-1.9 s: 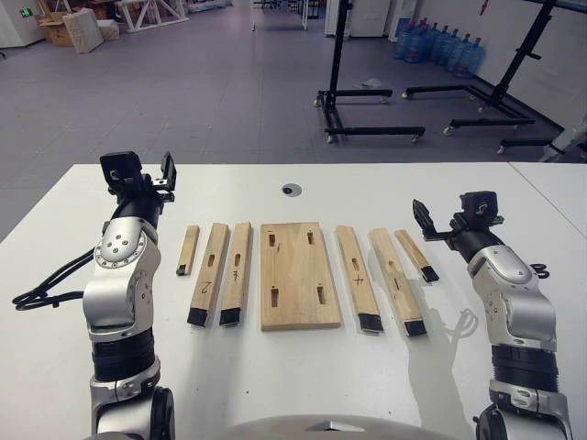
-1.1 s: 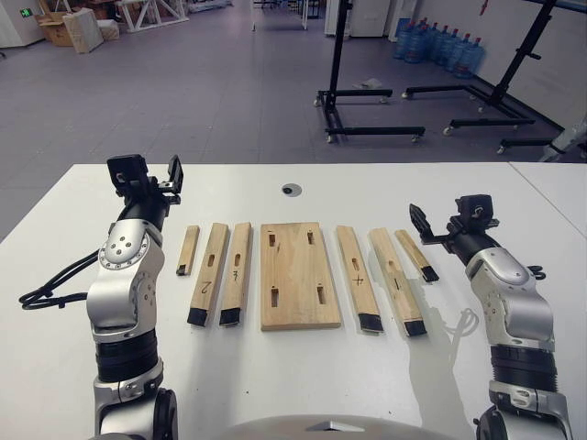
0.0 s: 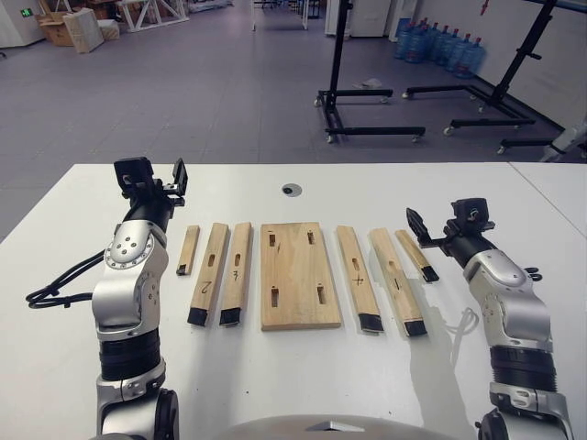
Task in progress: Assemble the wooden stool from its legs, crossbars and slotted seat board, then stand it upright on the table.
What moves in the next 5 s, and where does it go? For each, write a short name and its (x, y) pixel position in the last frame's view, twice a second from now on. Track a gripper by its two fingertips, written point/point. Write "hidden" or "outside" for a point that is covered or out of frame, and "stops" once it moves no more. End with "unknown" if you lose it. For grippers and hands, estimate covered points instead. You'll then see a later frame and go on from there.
short wooden crossbar: (416, 256) (416, 256) (417, 250) (421, 223) (352, 175) (287, 159) (274, 165) (273, 166) (274, 168) (189, 222) (192, 234)
left gripper: (138, 162)/(181, 159) (140, 172)/(182, 169) (150, 175)/(189, 172) (194, 173)/(222, 169) (248, 155)/(265, 151) (273, 138)/(285, 133) (271, 136)/(284, 131) (272, 142)/(279, 140) (272, 142)/(278, 140) (179, 200)/(189, 196) (182, 212)/(192, 209)
right gripper: (407, 208)/(453, 203) (402, 255)/(439, 244) (405, 256)/(430, 249) (415, 232)/(432, 226) (351, 189)/(365, 181) (291, 175)/(303, 164) (280, 181)/(293, 169) (280, 181)/(292, 170) (275, 199)/(297, 180) (341, 200)/(366, 187) (335, 202)/(361, 190)

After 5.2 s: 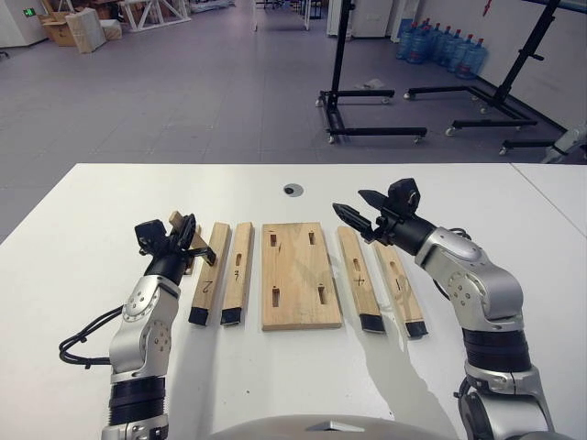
short wooden crossbar: (193, 238) (194, 239) (197, 241) (199, 242) (205, 243) (205, 243) (205, 243) (205, 243) (205, 243) (205, 243) (211, 196)
wooden leg marked 2: (208, 273) (207, 273) (204, 274) (204, 274) (204, 274) (204, 274) (204, 274) (204, 274) (204, 274) (204, 274) (224, 229)
left gripper: (183, 217)/(193, 214) (187, 218)/(196, 215) (190, 221)/(201, 219) (182, 236)/(205, 234) (181, 120)/(201, 123) (192, 179)/(208, 181) (185, 230)/(200, 233) (180, 279)/(195, 284) (187, 280)/(215, 286) (185, 284)/(217, 289) (203, 254)/(230, 258)
right gripper: (332, 203)/(359, 191) (332, 204)/(358, 192) (332, 206)/(357, 193) (332, 206)/(358, 193) (330, 204)/(356, 192) (331, 205)/(358, 193) (358, 206)/(386, 196) (381, 207)/(411, 199) (366, 211)/(394, 203) (362, 212)/(390, 204) (367, 193)/(388, 183)

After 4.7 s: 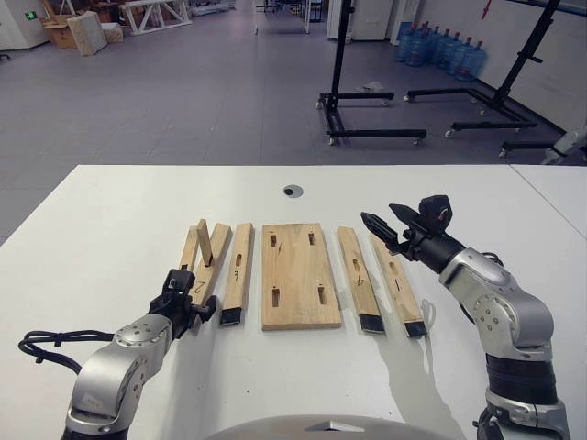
short wooden crossbar: (205, 243) (215, 165) (225, 88) (246, 86) (269, 103) (278, 112) (283, 119) (289, 126) (316, 146) (315, 170) (308, 183)
wooden leg marked 2: (204, 274) (237, 199) (271, 125) (297, 121) (322, 135) (330, 142) (335, 147) (339, 152) (361, 161) (365, 178) (362, 190)
left gripper: (183, 291)/(216, 296) (217, 230)/(239, 232) (250, 169)/(262, 169) (272, 167)/(282, 166) (291, 181)/(301, 180) (298, 186)/(307, 186) (301, 190)/(311, 191) (304, 194)/(315, 195) (267, 200)/(277, 198) (256, 214)/(268, 210) (257, 218)/(271, 214)
right gripper: (360, 213)/(389, 204) (371, 180)/(387, 169) (382, 147)/(386, 134) (364, 111)/(364, 115) (340, 75)/(337, 99) (335, 77)/(334, 100) (336, 88)/(336, 106) (337, 100)/(338, 111) (346, 131)/(351, 131) (339, 171)/(349, 154) (333, 192)/(342, 169)

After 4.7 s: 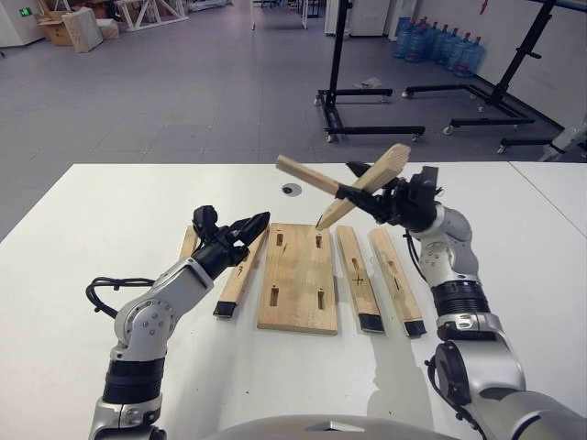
short wooden crossbar: (310, 177) (307, 187) (304, 196) (301, 206) (303, 210) stops
wooden leg marked 2: (365, 185) (360, 193) (354, 202) (349, 210) (349, 213) (350, 215) (348, 216) (343, 216) stops
slotted wooden seat board: (298, 278) (297, 279) (296, 281) (294, 282) (293, 288) (292, 295) (289, 298) (285, 299) stops
left gripper: (257, 216)/(270, 213) (258, 219)/(272, 214) (259, 221)/(275, 216) (260, 224)/(277, 217) (261, 224)/(279, 218) (263, 224)/(281, 218) (263, 224)/(282, 218) (264, 225)/(282, 219) (264, 225)/(283, 219) (260, 225)/(278, 220) (215, 201)/(230, 194)
right gripper: (336, 187)/(346, 163) (331, 196)/(340, 172) (327, 205)/(334, 181) (323, 214)/(327, 191) (325, 214)/(329, 194) (327, 214)/(330, 197) (324, 217)/(328, 201) (319, 221)/(324, 205) (314, 225)/(320, 210) (348, 237)/(350, 222) (401, 224)/(423, 214)

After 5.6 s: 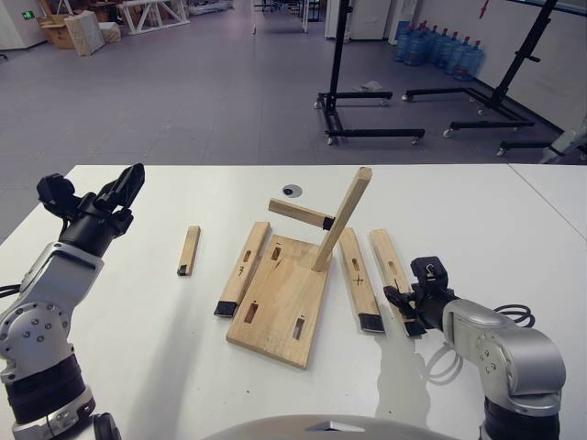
wooden leg marked 1: (397, 281) (397, 281) (401, 200) (391, 48) (287, 89) (253, 104) (248, 107) (238, 117) (225, 133) (217, 161) (228, 184)
left gripper: (131, 168)/(142, 164) (144, 175)/(155, 171) (171, 154)/(184, 149) (220, 107)/(234, 97) (250, 91)/(244, 67) (265, 78)/(245, 39) (273, 85)/(262, 57) (261, 93)/(255, 76) (238, 107)/(237, 96) (233, 142)/(245, 150) (243, 162)/(254, 169)
right gripper: (384, 287)/(415, 283) (382, 296)/(412, 291) (393, 217)/(415, 213) (388, 81)/(408, 75) (308, 159)/(325, 143) (288, 182)/(303, 163) (281, 186)/(297, 166) (306, 209)/(315, 185) (351, 248)/(346, 214) (299, 301)/(305, 253) (271, 324)/(274, 274)

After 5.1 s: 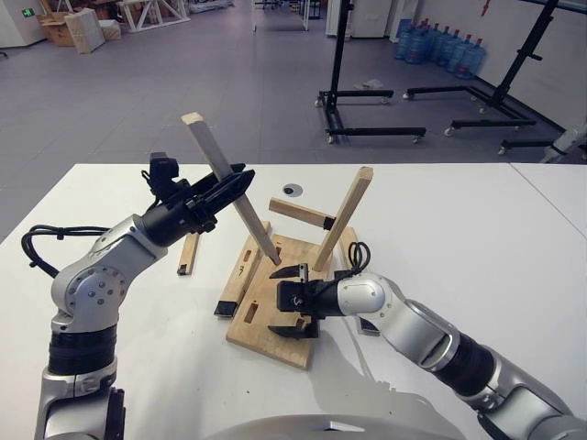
short wooden crossbar: (301, 214) (305, 213) (316, 209) (327, 205) stops
wooden leg marked 2: (342, 217) (346, 214) (354, 205) (362, 195) stops
wooden leg marked 1: (231, 188) (233, 188) (232, 185) (230, 181) (254, 183) (281, 197) (282, 202) (283, 206) (284, 207) (288, 207) (293, 206)
wooden leg marked 4: (359, 279) (359, 279) (372, 276) (385, 274) stops
slotted wooden seat board: (282, 302) (292, 300) (318, 294) (344, 289) stops
left gripper: (245, 165)/(255, 170) (246, 167)/(257, 173) (244, 163)/(255, 170) (243, 159)/(253, 167) (266, 161)/(274, 168) (291, 176)/(298, 183) (292, 182)/(299, 188) (294, 187)/(301, 195) (296, 190)/(304, 201) (301, 191)/(308, 202) (305, 191)/(314, 202)
right gripper: (268, 327)/(269, 277) (284, 329)/(275, 280) (321, 287)/(313, 238) (357, 246)/(351, 196) (344, 259)/(348, 209) (329, 266)/(335, 217) (327, 269)/(332, 221) (325, 271)/(330, 222) (323, 270)/(329, 221) (319, 250)/(327, 202) (312, 212)/(326, 163)

